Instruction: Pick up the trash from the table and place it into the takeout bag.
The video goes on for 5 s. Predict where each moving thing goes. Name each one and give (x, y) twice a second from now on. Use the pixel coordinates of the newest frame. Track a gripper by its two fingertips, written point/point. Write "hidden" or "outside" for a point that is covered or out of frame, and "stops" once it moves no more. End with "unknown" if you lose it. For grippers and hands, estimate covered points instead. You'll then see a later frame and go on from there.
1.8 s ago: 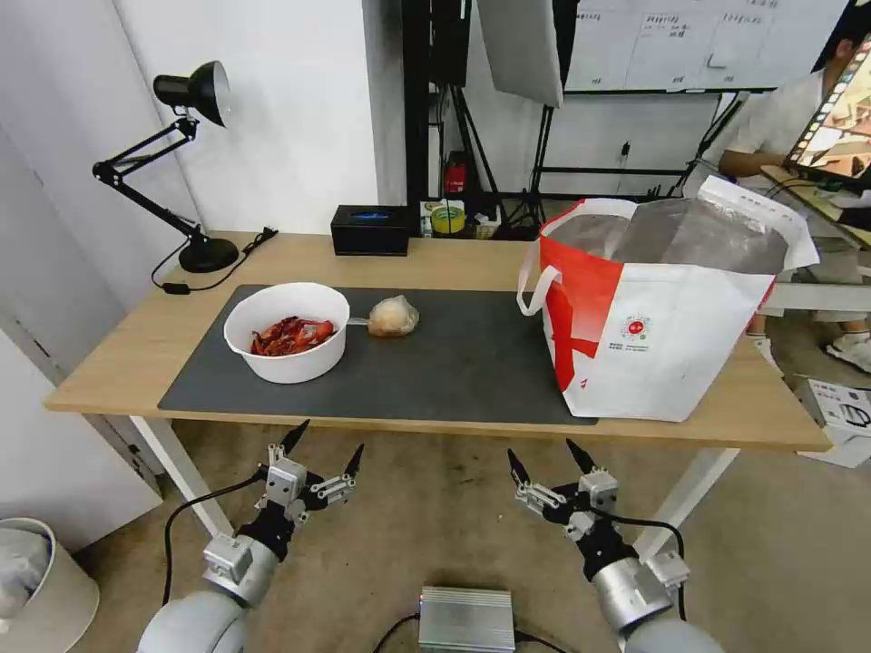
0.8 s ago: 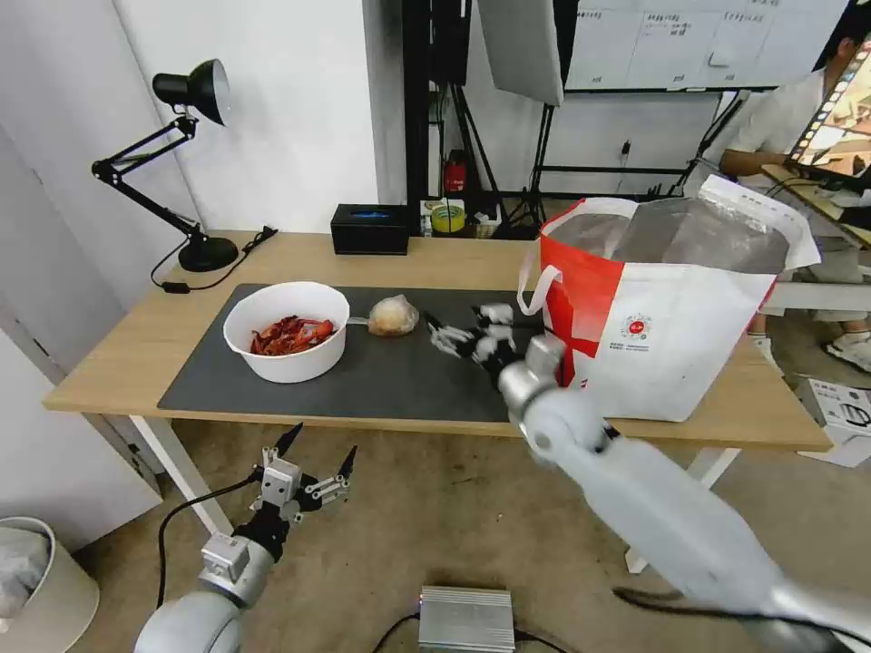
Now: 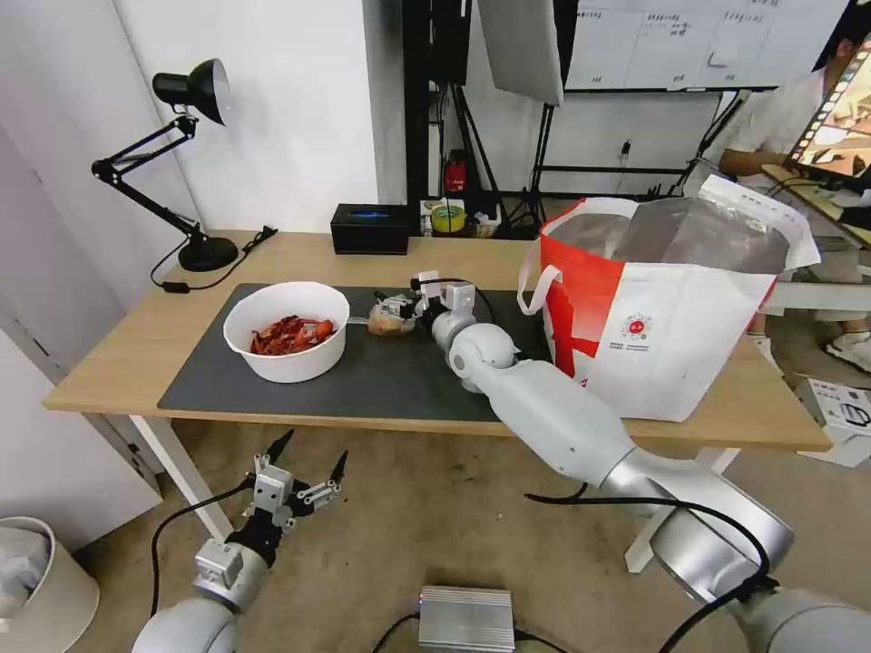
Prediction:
plastic-wrapped food scrap: (391, 317) (391, 317) (389, 316) (407, 314) (430, 312) (486, 284) (604, 185) (654, 216) (651, 239) hidden hidden
robot's left gripper: (290, 433)/(347, 453) (292, 434)/(349, 456) (294, 439)/(351, 461) (294, 441)/(352, 462) (299, 437)/(356, 460) (304, 438)/(362, 462) (307, 441)/(365, 465) (314, 441)/(371, 466) (323, 441)/(380, 467) (328, 441)/(385, 469) (317, 435)/(375, 462)
robot's right gripper: (420, 287)/(377, 293) (407, 301)/(365, 311) (408, 308)/(367, 318) (399, 307)/(379, 311) (423, 308)/(420, 308) (482, 287)/(479, 287) (615, 166)/(611, 166) (656, 211)/(652, 211) (658, 238)/(641, 235) (672, 243)/(622, 235) (688, 207)/(624, 198)

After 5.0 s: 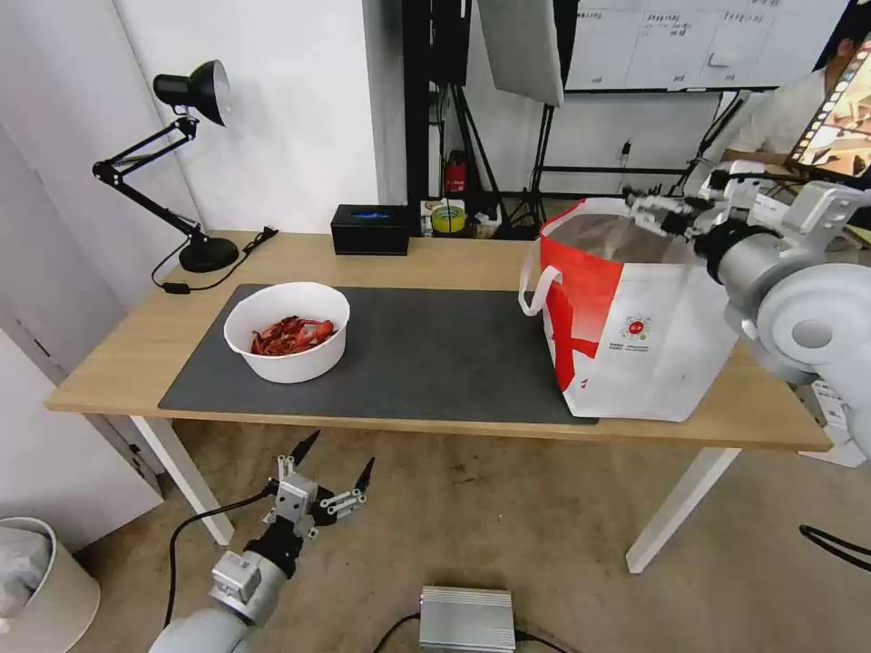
robot's left gripper: (317, 435)/(375, 462) (308, 430)/(367, 456) (290, 434)/(350, 457) (289, 434)/(350, 458) (289, 435)/(349, 458) (290, 437)/(350, 460) (291, 438)/(351, 462) (290, 438)/(350, 461) (216, 352)/(281, 366) (208, 314)/(266, 321) (190, 316)/(243, 316)
robot's right gripper: (688, 207)/(624, 198) (690, 182)/(624, 180) (597, 258)/(538, 265) (571, 364)/(515, 381) (567, 442)/(513, 459) (567, 463)/(513, 479) (576, 445)/(519, 463) (581, 439)/(523, 456) stops

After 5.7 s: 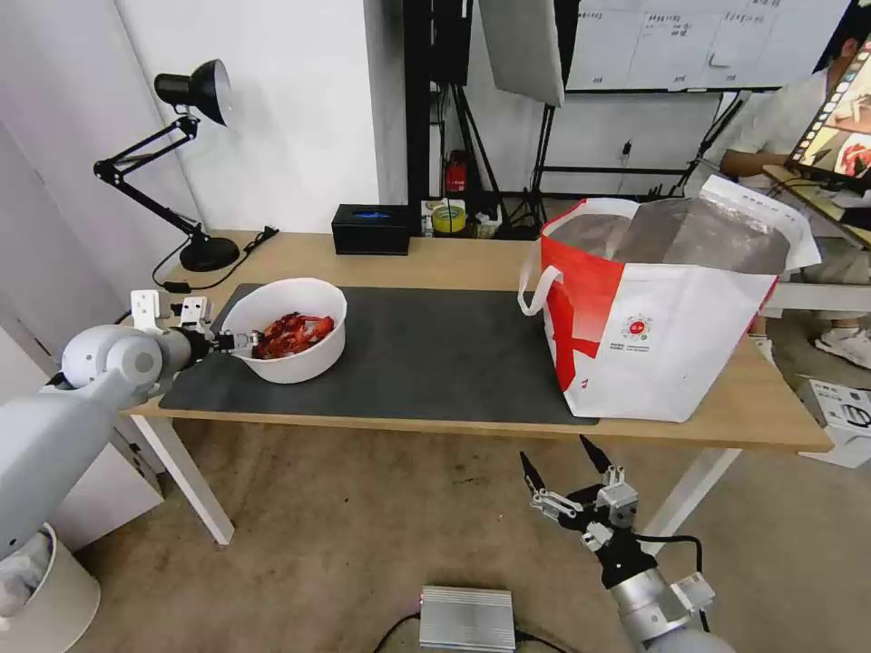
white bowl of crayfish shells: (286, 331) (287, 333) (288, 336) (306, 306) (351, 245) (430, 174) (519, 154) (559, 170) (608, 177) (598, 201) (607, 216)
robot's left gripper: (213, 335)/(263, 334) (230, 329)/(255, 328) (244, 331)/(244, 331) (252, 288)/(253, 287) (294, 226)/(294, 226) (366, 151)/(366, 151) (445, 126)/(445, 126) (492, 140)/(492, 140) (539, 150)/(539, 150) (527, 179)/(527, 179) (547, 186)/(547, 186)

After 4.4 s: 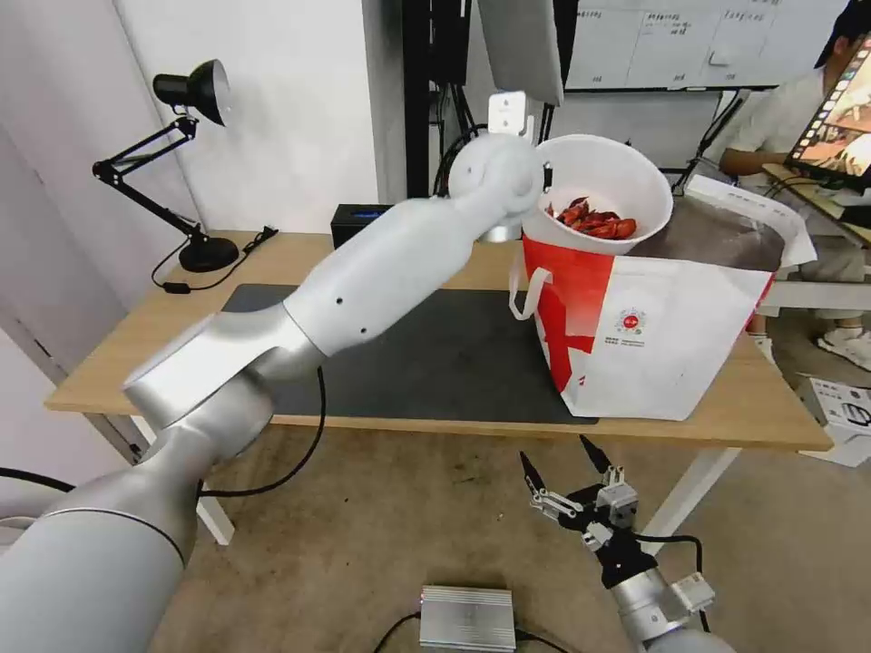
white bowl of crayfish shells: (596, 199) (606, 211) (609, 237) (594, 255) (599, 264) (602, 270) stops
robot's left gripper: (530, 175)/(531, 175) (542, 183)/(543, 183) (561, 193)/(562, 193) (552, 188)/(585, 197) (497, 174)/(561, 187) (359, 217)/(418, 230) (258, 307)/(320, 314) (219, 382)/(281, 384) (209, 416)/(271, 417) (208, 424)/(270, 425) (208, 424)/(270, 424)

